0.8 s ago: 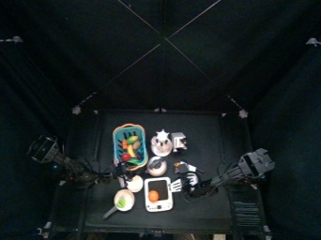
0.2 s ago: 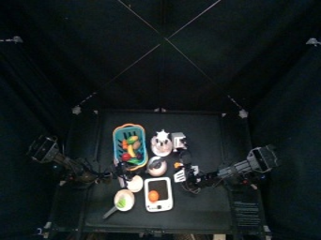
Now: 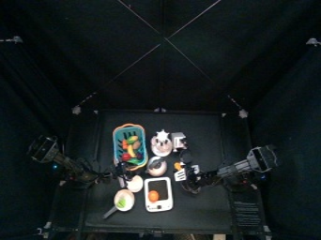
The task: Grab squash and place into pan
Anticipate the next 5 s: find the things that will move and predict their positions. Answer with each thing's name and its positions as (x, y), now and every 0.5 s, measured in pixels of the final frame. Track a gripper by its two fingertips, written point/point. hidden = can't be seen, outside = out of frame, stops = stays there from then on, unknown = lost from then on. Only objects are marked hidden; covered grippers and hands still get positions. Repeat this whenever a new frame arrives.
yellow toy squash: (179, 165) (179, 165) (179, 165) (179, 165) (177, 164) (170, 164) (160, 170) (149, 180) (139, 190) (131, 195) (128, 197)
robot's right gripper: (173, 168)/(182, 165) (171, 167)/(181, 164) (174, 168)/(183, 166) (174, 167)/(182, 165) (172, 166)/(180, 163) (164, 169)/(171, 165) (157, 175)/(163, 169) (146, 189)/(151, 181) (136, 197)/(140, 188) (126, 203)/(130, 193) (126, 204)/(130, 194)

